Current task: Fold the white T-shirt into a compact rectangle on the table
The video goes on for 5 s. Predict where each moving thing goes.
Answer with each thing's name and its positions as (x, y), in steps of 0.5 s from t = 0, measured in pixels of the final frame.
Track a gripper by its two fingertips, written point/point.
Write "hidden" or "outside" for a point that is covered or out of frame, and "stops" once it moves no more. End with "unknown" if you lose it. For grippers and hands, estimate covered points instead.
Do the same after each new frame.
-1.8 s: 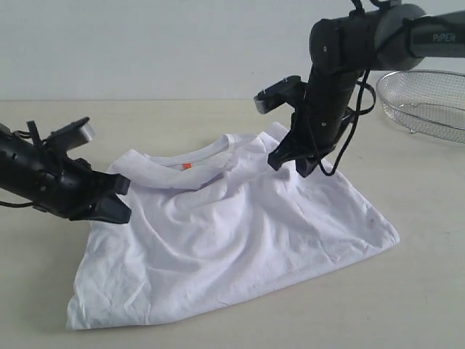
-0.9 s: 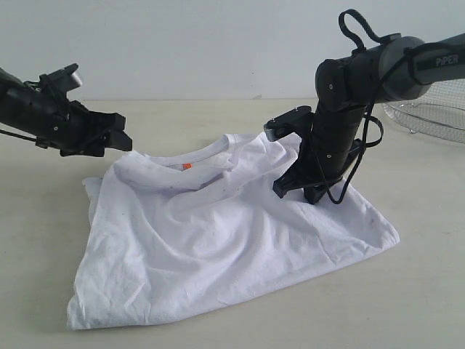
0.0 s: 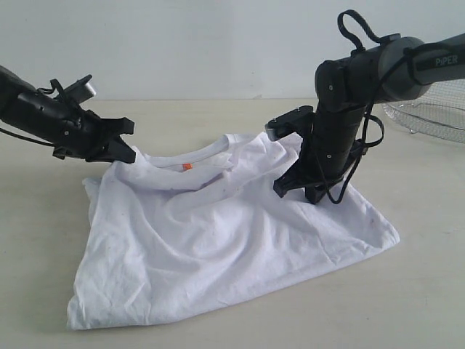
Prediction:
white T-shirt: (220, 229) (219, 228) (217, 227) (216, 227) (216, 227) (214, 229) (211, 232) (208, 236) (208, 236) (211, 233) (211, 232)
robot's left gripper: (131, 159)/(133, 158) (104, 160)/(106, 159) (77, 160)/(79, 159) (63, 170)/(86, 161) (94, 183)/(97, 182) (141, 299)/(143, 298) (159, 265)/(161, 264) (148, 181)/(150, 181) (146, 194)/(148, 194) stops
robot's right gripper: (312, 200)/(312, 200) (312, 203)/(312, 203) (312, 203)/(312, 203) (312, 203)/(312, 203) (312, 202)/(313, 202) (296, 166)/(296, 166) (276, 134)/(276, 134) (274, 127)/(274, 127) (271, 155)/(271, 155) (292, 140)/(292, 140) (342, 96)/(342, 96)

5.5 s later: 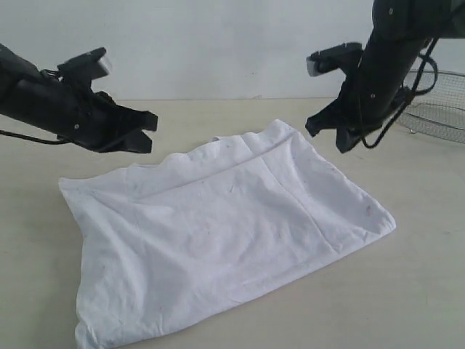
white T-shirt: (211, 231) (225, 244) (238, 256) (246, 263) stops
robot's left gripper: (149, 146)/(151, 146) (158, 258)/(161, 257) (146, 303)/(149, 303) (140, 272)/(142, 273) (193, 155)/(195, 155) (255, 178)/(257, 179) (259, 193)/(261, 193) (258, 154)/(260, 155) (162, 177)/(164, 177) (135, 254)/(138, 254) (127, 260)/(129, 260)
robot's right gripper: (341, 148)/(341, 148) (338, 224)/(338, 224) (370, 278)/(370, 278) (401, 271)/(401, 271) (391, 247)/(391, 247) (373, 288)/(373, 288) (372, 301)/(372, 301) (371, 301)/(371, 301) outside (384, 224)/(384, 224) (404, 220)/(406, 221)

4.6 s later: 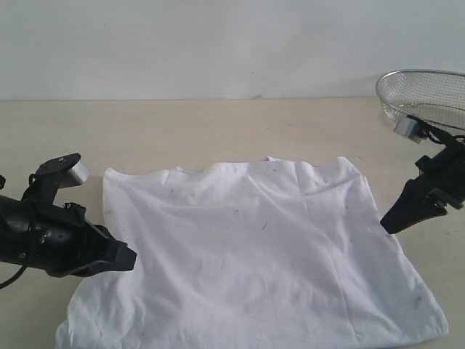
white T-shirt: (249, 262) (249, 262) (249, 262) (246, 262) (272, 260) (297, 253) (271, 255) (236, 266) (223, 270) stops
robot's left gripper: (133, 262)/(135, 263) (127, 260)/(129, 260) (127, 258)/(129, 258) (123, 256)/(126, 256) (146, 285)/(148, 285) (183, 283)/(185, 282) (183, 283)/(185, 283) (183, 283)/(185, 283) (182, 279)/(185, 279) (150, 224)/(152, 224) (62, 199)/(65, 199)
robot's right gripper: (381, 228)/(381, 228) (406, 218)/(412, 220) (385, 218)/(407, 229) (326, 245)/(339, 255) (384, 257)/(385, 257) (398, 219)/(399, 219) (321, 186)/(322, 186) (216, 201)/(216, 201) (203, 237)/(203, 237) (169, 245)/(198, 234) (136, 249)/(174, 234)

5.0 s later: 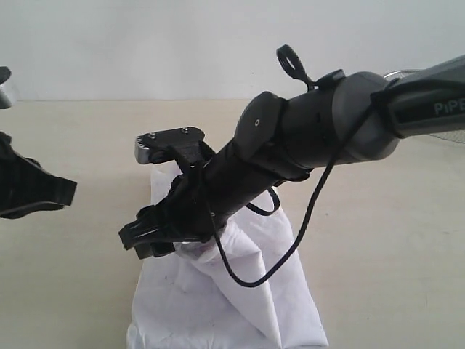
white T-shirt: (224, 268) (223, 262) (222, 262) (221, 263) (221, 263) (221, 263) (221, 263) (221, 263) (220, 262) (202, 218) (192, 174)
robot's left gripper: (62, 199)/(65, 199) outside (135, 200)/(137, 200) (171, 190)/(173, 191) (153, 103)/(155, 103) (110, 184)/(112, 184) (57, 241)/(60, 240) (52, 251)/(55, 250) (54, 253)/(57, 252) (55, 253)/(58, 252) (43, 234)/(46, 233)
robot's right gripper: (136, 249)/(174, 234) (82, 220)/(125, 205) (263, 160)/(263, 160) (274, 288)/(275, 288) (283, 224)/(284, 224) (375, 163)/(375, 163) (297, 186)/(304, 187) (254, 202)/(292, 202) (241, 212)/(263, 210) (212, 156)/(215, 156) (206, 125)/(208, 126)

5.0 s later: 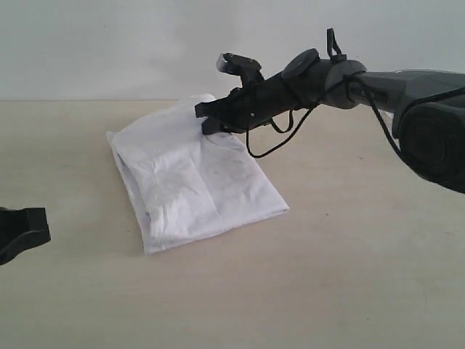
white T-shirt: (192, 174) (206, 150) (207, 144) (208, 146) (208, 146) (208, 146) (202, 147) (187, 148) (172, 148) (161, 149) (149, 151)
robot's left gripper: (43, 234)/(46, 233) (63, 186)/(66, 185) (96, 127)/(98, 126) (68, 117)/(71, 116) (132, 97)/(133, 96) (141, 124)/(165, 106) (160, 126)/(182, 105) (166, 125)/(169, 124) (138, 125)/(140, 123) (136, 124)/(138, 122) (115, 124)/(118, 122)
robot's right gripper: (206, 125)/(208, 126) (230, 118)/(232, 119) (230, 109)/(237, 112) (255, 89)/(279, 95) (328, 119)/(328, 119) (320, 110)/(320, 110) (315, 105)/(315, 105) stops

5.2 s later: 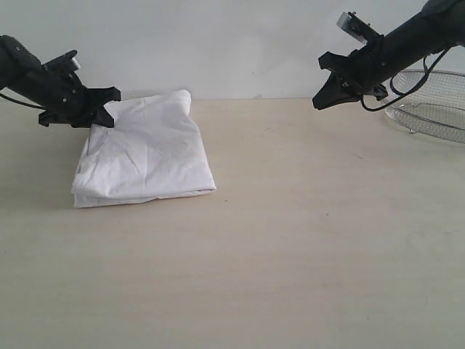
white T-shirt: (143, 151) (130, 151) stops
robot's left gripper: (107, 124)/(110, 123) (94, 119)/(97, 118) (77, 127)/(100, 120) (73, 68)/(75, 67) (64, 38)/(66, 38) (67, 9)/(69, 9) (12, 88)/(16, 88) (5, 193)/(9, 193) outside stops
robot's right gripper: (314, 104)/(314, 104) (314, 104)/(314, 104) (314, 104)/(314, 104) (313, 103)/(313, 103) (309, 60)/(309, 60) outside (330, 45)/(330, 45) (321, 158)/(322, 158) (320, 173)/(320, 173) (339, 148)/(339, 148) outside

